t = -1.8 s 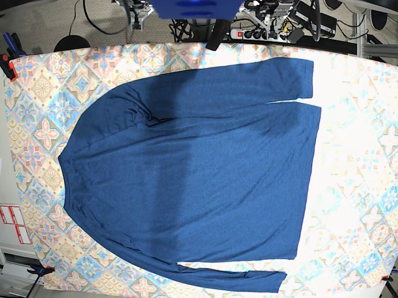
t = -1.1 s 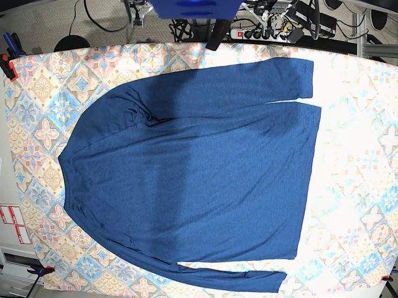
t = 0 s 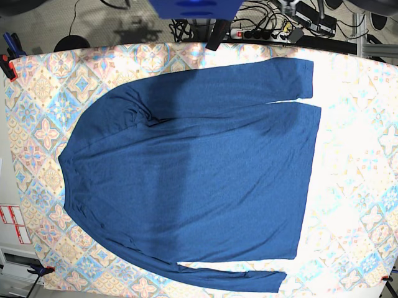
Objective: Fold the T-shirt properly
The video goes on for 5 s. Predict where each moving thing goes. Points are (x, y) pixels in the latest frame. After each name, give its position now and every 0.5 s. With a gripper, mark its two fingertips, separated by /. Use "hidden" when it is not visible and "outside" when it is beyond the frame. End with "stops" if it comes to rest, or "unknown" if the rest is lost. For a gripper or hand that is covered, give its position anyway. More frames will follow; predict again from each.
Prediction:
robot's left gripper: outside outside (309, 29)/(309, 29) (311, 59)/(297, 59) (305, 53)/(294, 57) (306, 59)/(295, 64) (303, 57)/(298, 60) (301, 64)/(301, 64) (312, 67)/(312, 67) stops
robot's right gripper: outside outside outside (63, 32)/(63, 32) (72, 41)/(67, 41) (71, 46)/(67, 45) (71, 46)/(67, 46) (72, 59)/(66, 59) (73, 117)/(61, 114) (93, 116)/(83, 111) (96, 119)/(87, 113)

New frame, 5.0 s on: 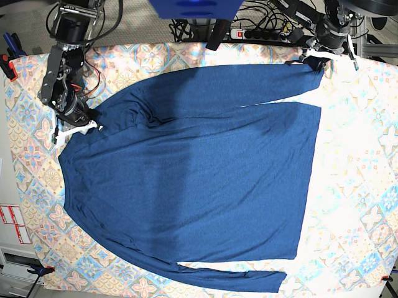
blue long-sleeved T-shirt: (195, 168) (190, 164) (185, 159) (184, 164) (183, 172) (183, 178) (183, 178) (183, 178) (183, 178) (183, 178) (185, 173)
robot's left gripper: (312, 66)/(312, 66) (312, 66)/(312, 66) (309, 43)/(309, 43) (320, 110)/(320, 110) (316, 128)/(316, 128) (304, 114)/(291, 121) (303, 104)/(289, 111) (302, 94)/(288, 100) (296, 105)/(284, 112) (294, 108)/(294, 108) (303, 94)/(303, 94)
robot's right gripper: (96, 119)/(87, 113) (93, 113)/(92, 113) (73, 86)/(73, 85) (70, 112)/(70, 111) (69, 123)/(69, 122) (69, 123)/(69, 123) (69, 123)/(68, 122) (69, 123)/(68, 123) (69, 123)/(69, 123) (69, 122)/(69, 122) (70, 118)/(69, 118)

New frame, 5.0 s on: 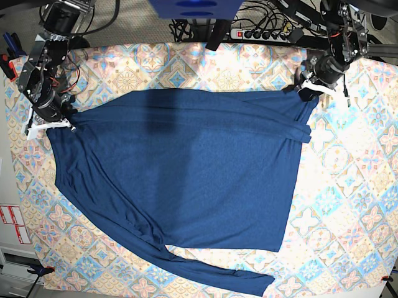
blue long-sleeved T-shirt: (185, 173) (188, 161) (185, 184) stops
robot's left gripper: (303, 94)/(303, 94) (309, 77)/(309, 78) (313, 134)/(313, 134) (311, 161)/(311, 161) (310, 150)/(301, 158) (307, 123)/(293, 132) (303, 124)/(291, 135) (292, 136)/(291, 136) (292, 132)/(291, 133) stops
robot's right gripper: (70, 118)/(69, 118) (71, 105)/(70, 104) (70, 136)/(69, 136) (78, 147)/(77, 147) (78, 148)/(75, 143) (70, 137)/(64, 130) (70, 136)/(64, 129) (71, 127)/(65, 119) (70, 123)/(64, 111) (78, 139)/(72, 126) (79, 143)/(77, 137)

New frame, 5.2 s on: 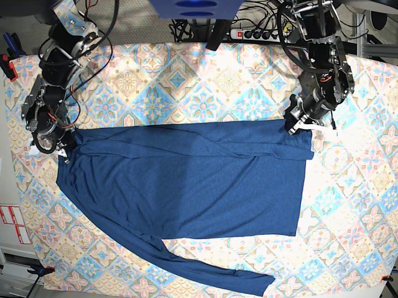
blue long-sleeved T-shirt: (187, 186) (189, 175) (190, 153) (190, 147) (190, 140) stops
robot's left gripper: (292, 129)/(291, 130) (294, 112)/(293, 113) (302, 88)/(301, 88) (311, 76)/(310, 77) (308, 67)/(302, 70) (312, 64)/(295, 72) (336, 89)/(317, 99) (335, 149)/(319, 163) (327, 170)/(311, 182) (324, 168)/(308, 178) (309, 165)/(290, 171)
robot's right gripper: (80, 140)/(80, 138) (73, 122)/(72, 121) (73, 101)/(73, 100) (65, 87)/(65, 86) (69, 90)/(66, 83) (59, 87)/(58, 79) (52, 101)/(50, 92) (81, 151)/(76, 144) (85, 161)/(79, 154) stops

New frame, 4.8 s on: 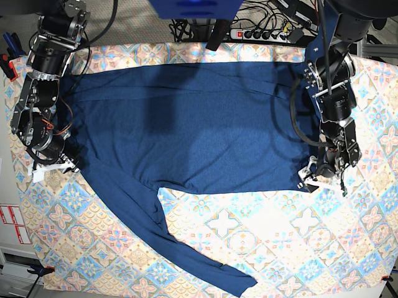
blue long-sleeved T-shirt: (190, 138) (190, 138) (189, 137) (187, 137) (185, 136) (184, 135) (183, 134) (179, 128) (177, 123) (174, 119) (173, 116)
robot's left gripper: (320, 166)/(304, 176) (301, 162)/(288, 164) (293, 157)/(292, 158) (295, 154)/(294, 154) (295, 141)/(294, 141) (294, 138)/(294, 138) (295, 137)/(294, 137) (311, 126)/(310, 127) (328, 111)/(327, 111) (314, 101)/(314, 101) (320, 93)/(319, 93)
robot's right gripper: (85, 160)/(79, 153) (86, 160)/(79, 153) (89, 160)/(81, 154) (96, 168)/(79, 166) (88, 162)/(72, 164) (83, 159)/(72, 160) (81, 164)/(81, 164) (61, 146)/(61, 146) (57, 122)/(57, 122) (59, 109)/(59, 109) (58, 107)/(58, 107)

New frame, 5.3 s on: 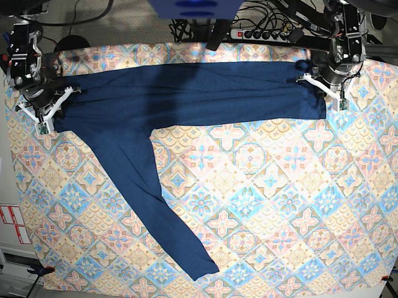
blue long-sleeved T-shirt: (173, 115) (173, 115) (173, 115) (173, 115) (173, 115) (175, 115) (180, 112) (182, 111) (184, 109) stops
robot's left gripper: (320, 92)/(320, 92) (327, 86)/(312, 87) (327, 111)/(308, 114) (327, 115)/(309, 120) (326, 114)/(308, 119) (326, 114)/(308, 119) (325, 115)/(308, 120) (325, 115)/(308, 120) (322, 123)/(305, 128) (287, 169)/(269, 172) (258, 185)/(242, 189)
robot's right gripper: (59, 108)/(59, 108) (60, 108)/(49, 110) (90, 158)/(78, 162) (111, 166)/(100, 169) (106, 169)/(96, 170) (120, 164)/(114, 166) (131, 158)/(131, 159) (163, 114)/(163, 114) (168, 65)/(168, 66) (165, 91)/(165, 92) (158, 85)/(145, 99)

